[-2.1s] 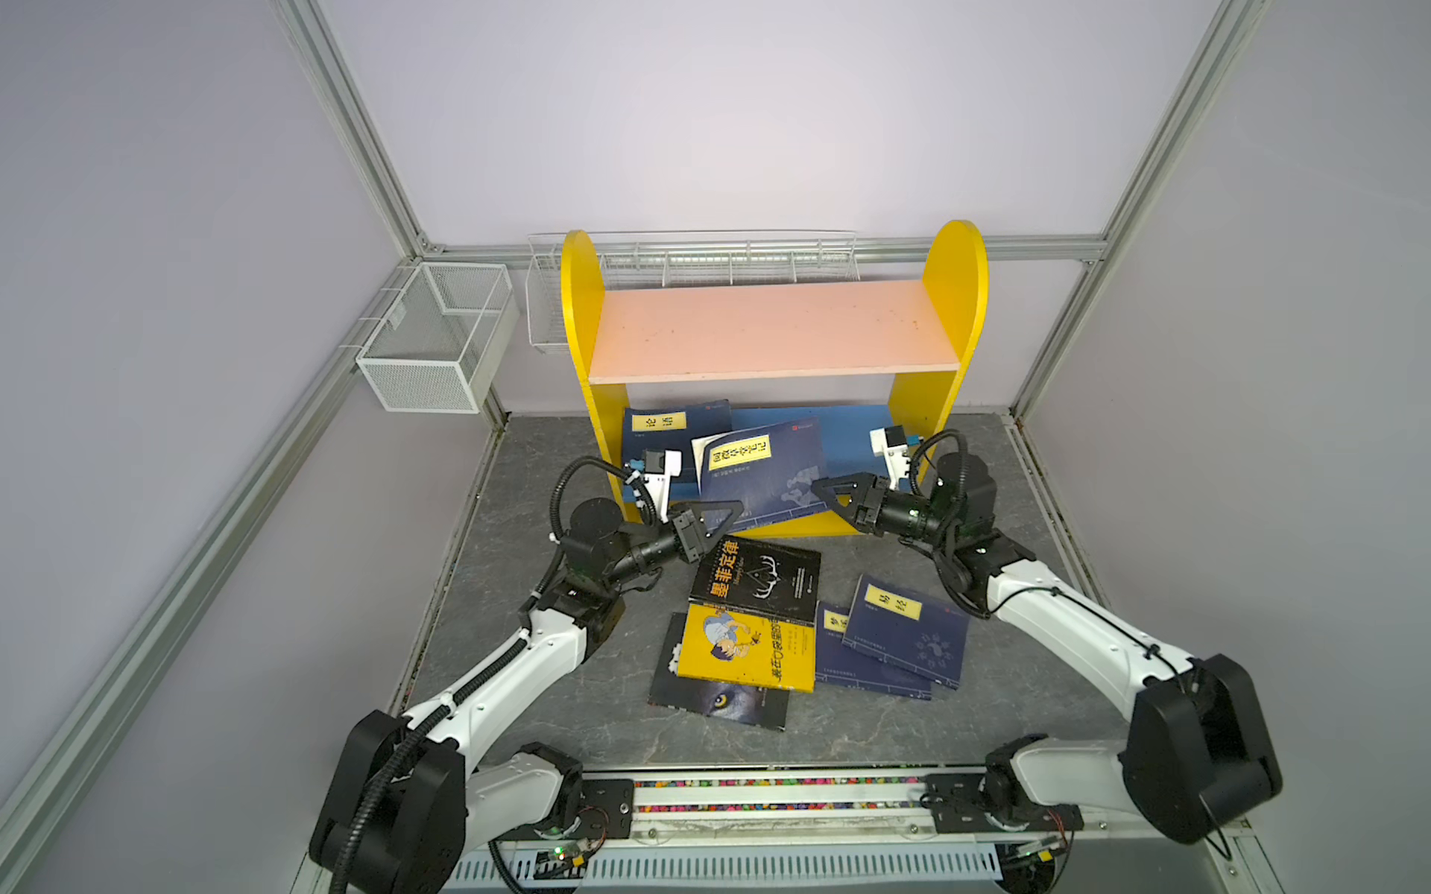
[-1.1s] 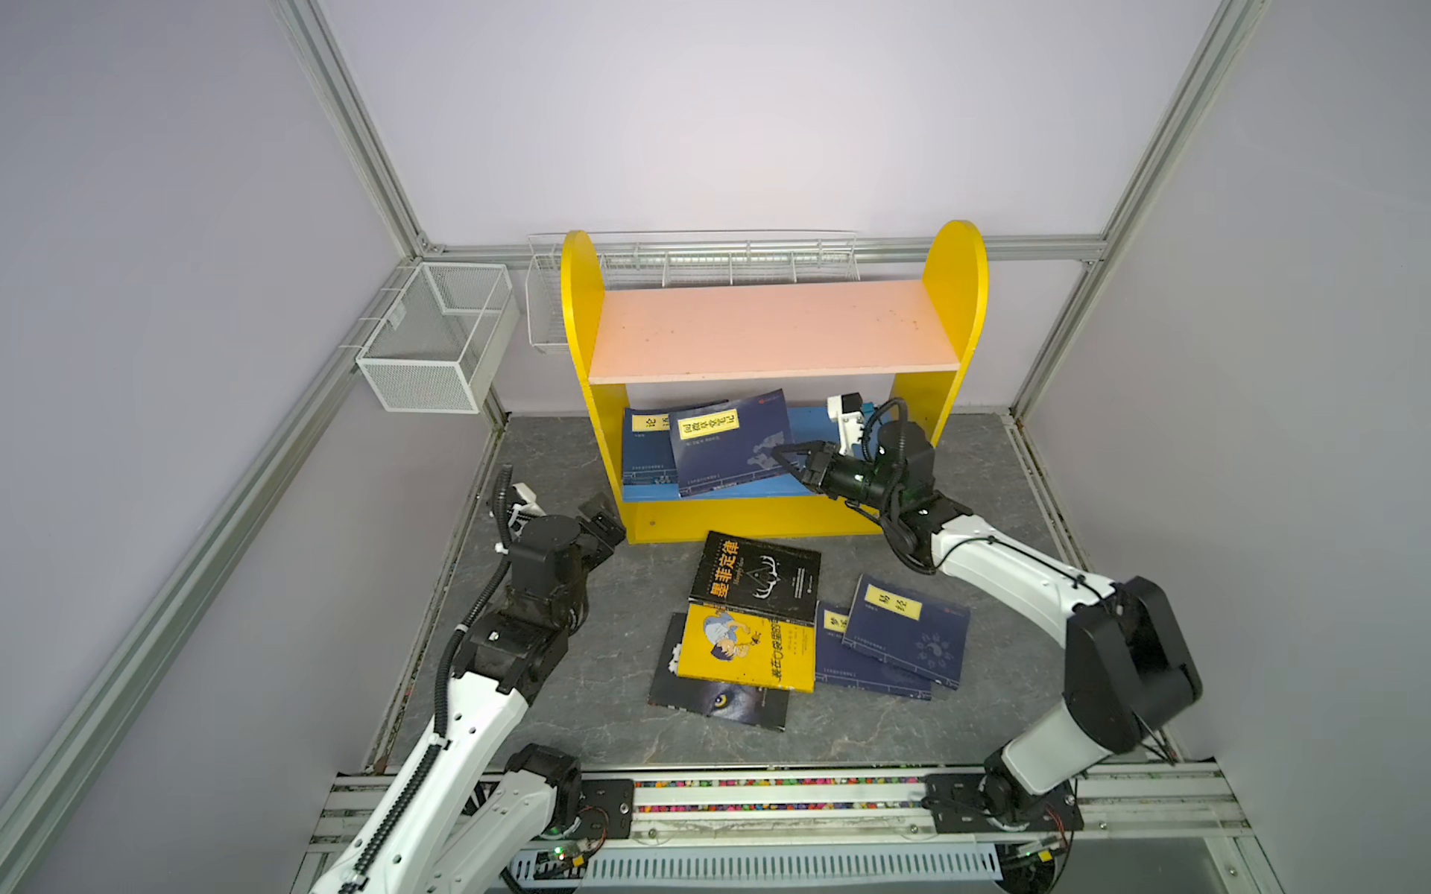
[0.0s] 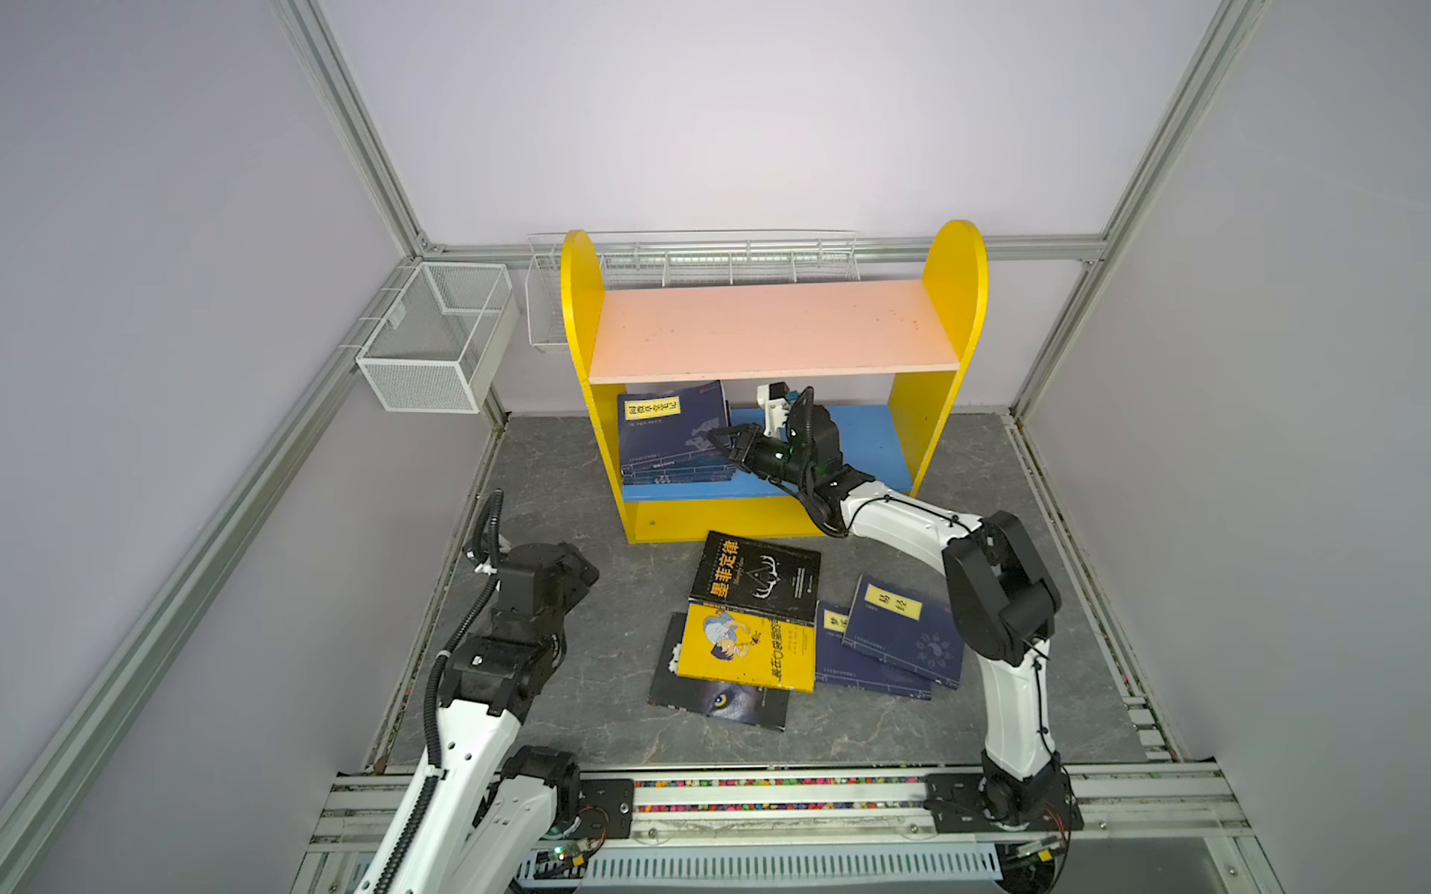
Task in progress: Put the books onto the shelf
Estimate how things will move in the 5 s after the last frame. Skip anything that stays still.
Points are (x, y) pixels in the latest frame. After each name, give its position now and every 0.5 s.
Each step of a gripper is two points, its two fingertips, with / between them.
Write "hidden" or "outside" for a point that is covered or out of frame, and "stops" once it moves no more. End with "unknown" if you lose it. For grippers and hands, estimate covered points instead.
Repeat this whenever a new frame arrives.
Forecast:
robot's left gripper: (529, 592)/(573, 550) (531, 595)/(575, 554) (537, 597)/(580, 556) (539, 596)/(582, 556) (540, 597)/(583, 557) (540, 599)/(582, 558) (544, 600)/(586, 560) (544, 597)/(588, 559) (583, 576)/(630, 548) (738, 560)/(788, 579) (824, 565)/(864, 597)
robot's right gripper: (708, 435)/(710, 436) (699, 441)/(711, 447) (696, 450)/(727, 457) (717, 466)/(755, 456) (710, 479)/(744, 459) (706, 489)/(737, 467) (703, 485)/(731, 464) (698, 487)/(734, 463) (758, 478)/(808, 461) (918, 617)/(971, 635) (930, 645)/(974, 678)

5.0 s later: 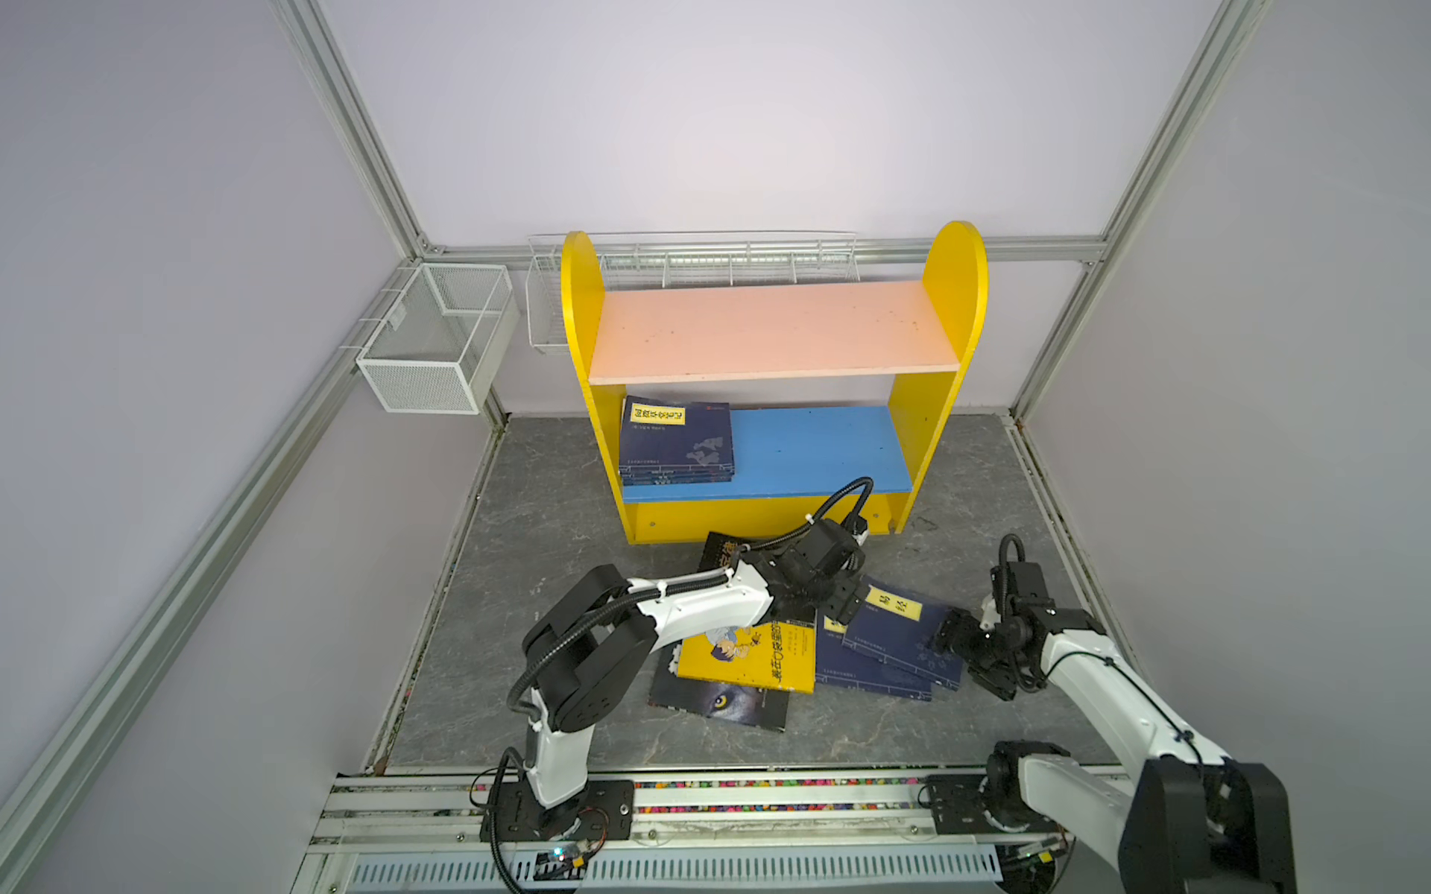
navy book with two-character label: (906, 630) (903, 630) (892, 601) (888, 592) (838, 535) (761, 473) (712, 428) (687, 426) (675, 425) stops
robot's left gripper: (822, 563)/(863, 595) (830, 584)/(857, 608) (830, 587)/(851, 607) (813, 567)/(848, 589) (664, 513)/(709, 490) (550, 583)/(586, 542) (548, 589)/(588, 549) stops
robot's right gripper: (930, 645)/(975, 677) (919, 623)/(956, 652) (921, 594)/(943, 613) (933, 596)/(936, 598) (888, 539)/(891, 540) (791, 457)/(794, 458) (755, 426)/(757, 427) (726, 421)/(729, 423) (713, 425)/(716, 427) (715, 434)/(717, 436) (712, 436)/(719, 442)

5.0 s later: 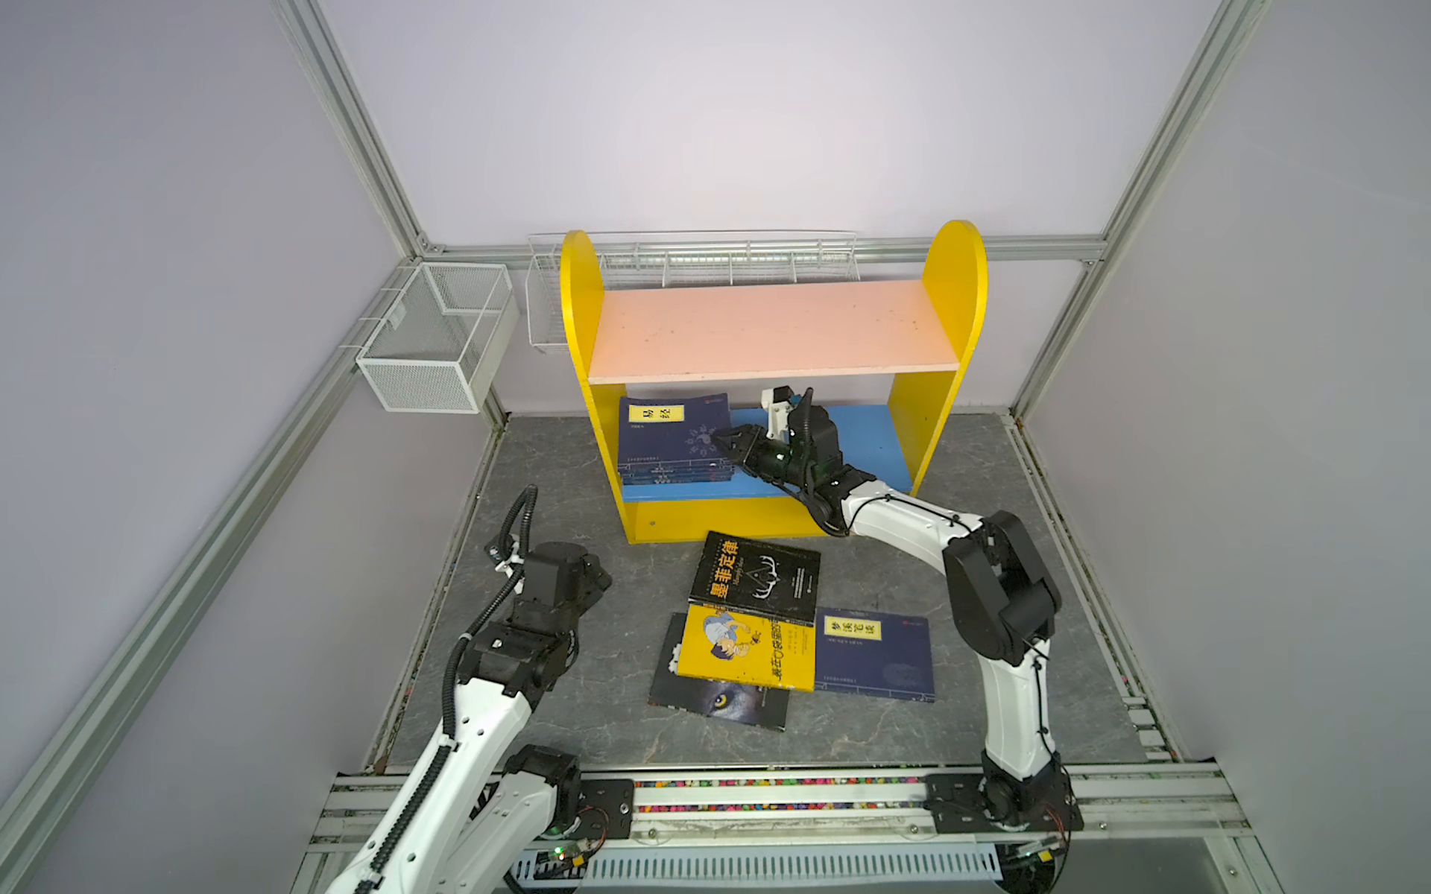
robot's right gripper: (712, 436)/(719, 442) (695, 435)/(723, 445) (699, 444)/(737, 446) (707, 475)/(751, 462) (706, 481)/(744, 459) (701, 486)/(739, 457) (715, 509)/(753, 476) (701, 492)/(736, 459) (699, 483)/(734, 452) stops

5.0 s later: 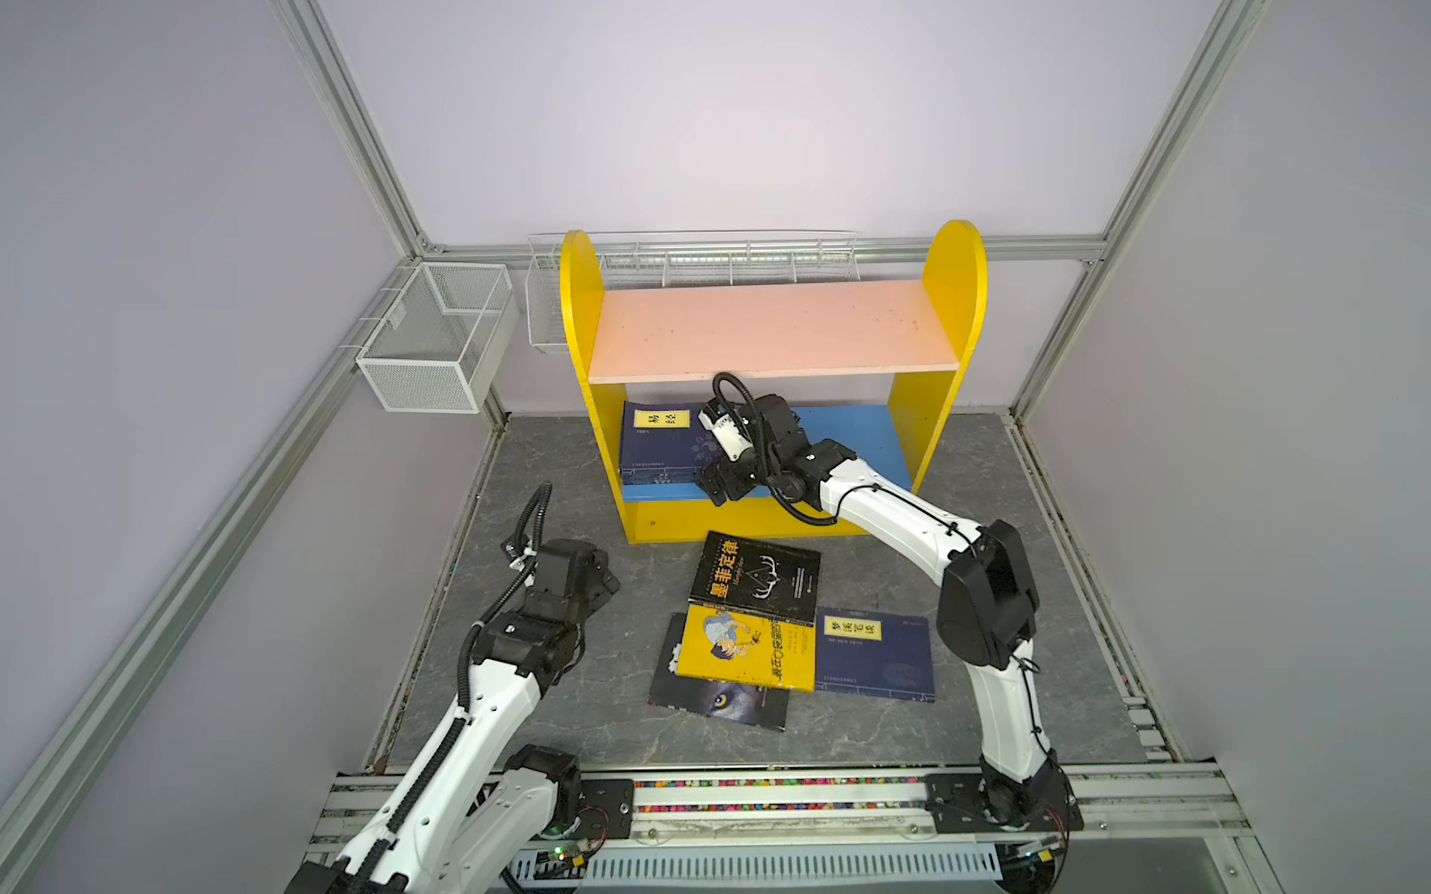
robot's left gripper: (552, 602)/(596, 567) (552, 602)/(596, 567) (554, 602)/(598, 567) (556, 601)/(600, 566) (560, 598)/(604, 563) (563, 596)/(607, 562) (562, 597)/(606, 563) (562, 597)/(606, 563) (561, 596)/(606, 563) (606, 569)/(656, 554) (750, 574)/(794, 601)
robot's right gripper: (695, 479)/(732, 452) (692, 470)/(730, 444) (691, 468)/(731, 443) (707, 468)/(751, 446) (728, 457)/(759, 445) (720, 452)/(740, 450) (724, 434)/(732, 434) (720, 429)/(733, 430) (725, 435)/(760, 436) (800, 469)/(843, 477) (901, 634)/(949, 657)

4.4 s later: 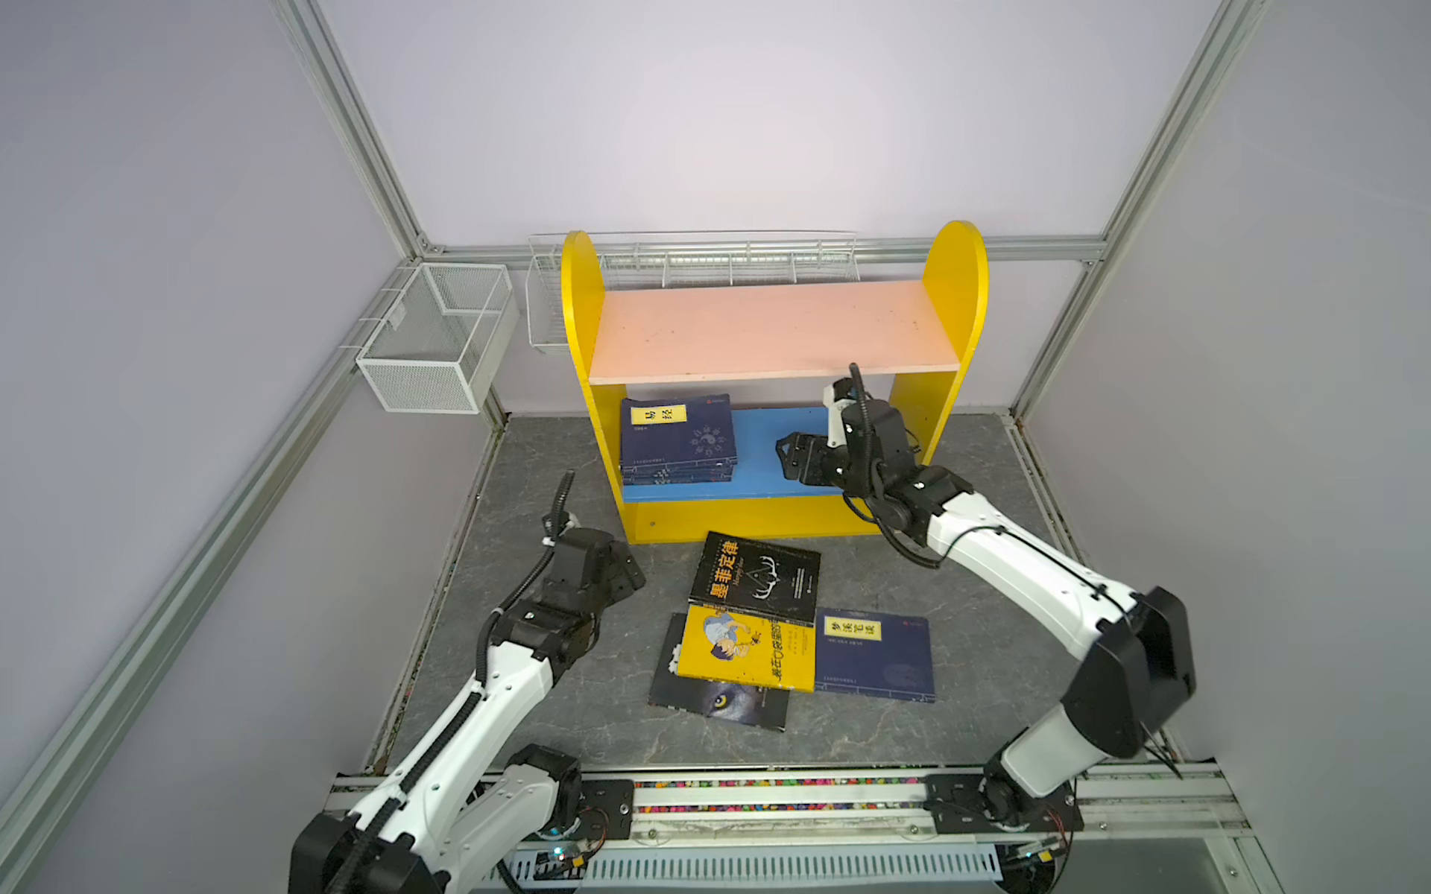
navy book with four-character label: (874, 653) (875, 654) (876, 655) (866, 639) (852, 624) (854, 602) (859, 578) (851, 520) (837, 495) (824, 479) (810, 466)
black book with antler cover: (756, 577) (756, 577) (756, 577) (743, 573) (733, 572) stops
robot's left gripper: (582, 578)/(630, 555) (721, 564)/(769, 582) (787, 599)/(820, 637) (792, 592)/(823, 627) (788, 587)/(821, 621) (785, 586)/(821, 620) (774, 558)/(822, 587) (740, 552)/(776, 551) (764, 547)/(779, 540) (770, 543)/(781, 534) (773, 537)/(781, 530)
robot's right gripper: (779, 445)/(820, 449) (892, 616)/(940, 635) (899, 666)/(944, 692) (887, 648)/(922, 669) (882, 596)/(902, 609) (892, 599)/(896, 601) (907, 579)/(910, 580) (907, 510)/(909, 511) (875, 490)/(876, 491) (874, 466)/(875, 467) (867, 459)/(868, 460)

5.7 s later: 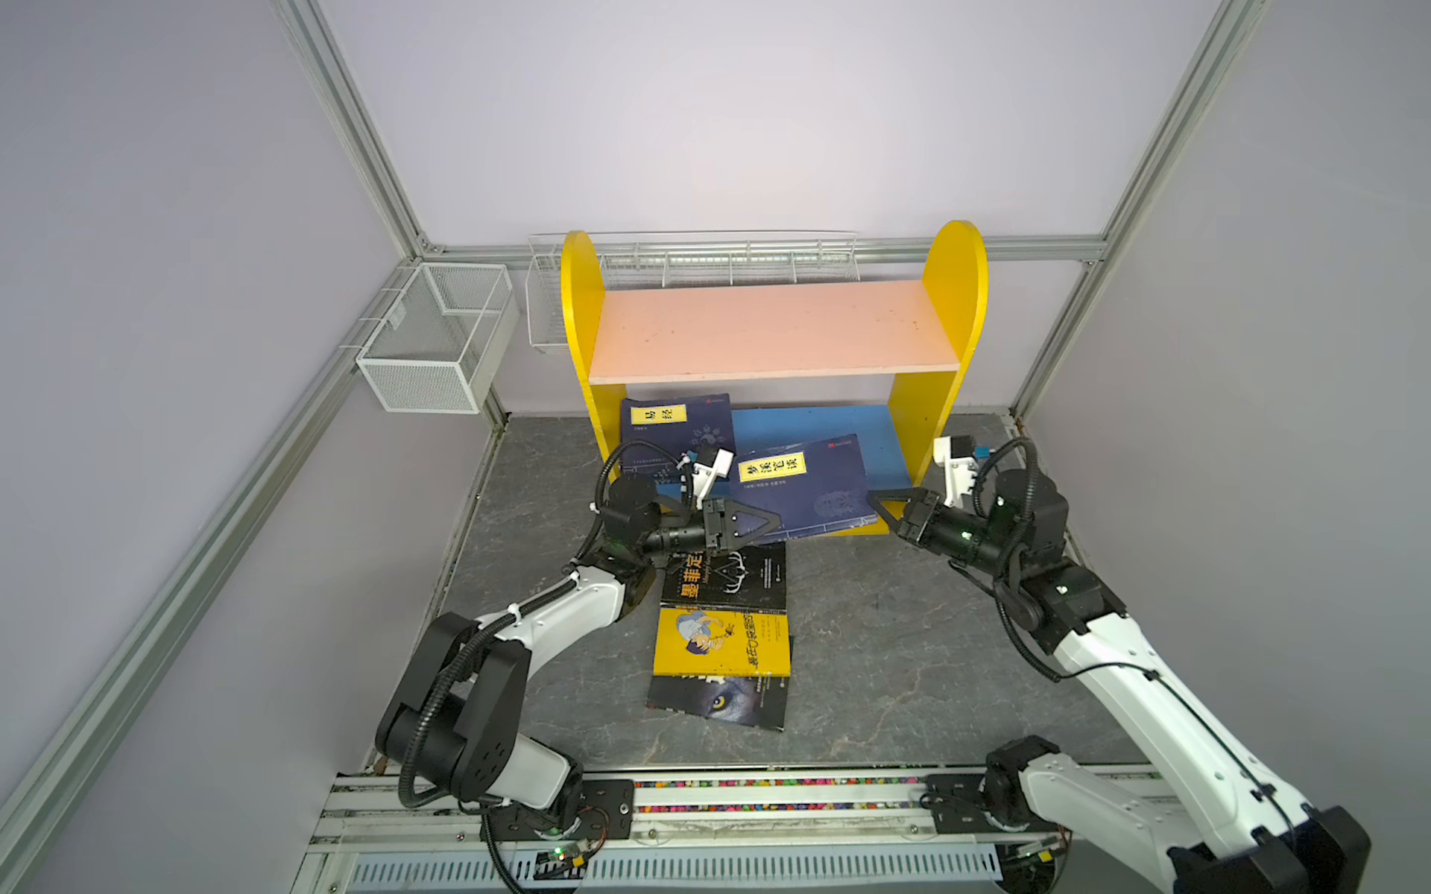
navy book with four-character label: (803, 489) (791, 492) (784, 490) (782, 494) (779, 492) (786, 482) (746, 439) (691, 412) (676, 417) stops
robot's left gripper: (778, 523)/(779, 523) (767, 526)/(768, 526) (763, 526)/(764, 526) (761, 528)/(762, 528) (758, 529)/(760, 529) (729, 520)/(749, 518) (554, 551)/(595, 512) (534, 606)/(578, 560) (532, 611)/(576, 565) (536, 611)/(580, 566) (544, 608)/(587, 564)
robot's right gripper: (867, 496)/(870, 497) (852, 503)/(869, 513) (840, 500)/(850, 505) (836, 505)/(848, 512) (826, 509)/(834, 514) (830, 499)/(832, 500) (786, 450)/(788, 451) (721, 417)/(723, 418) (706, 418)/(708, 420) (690, 432)/(718, 445) (707, 439)/(744, 447)

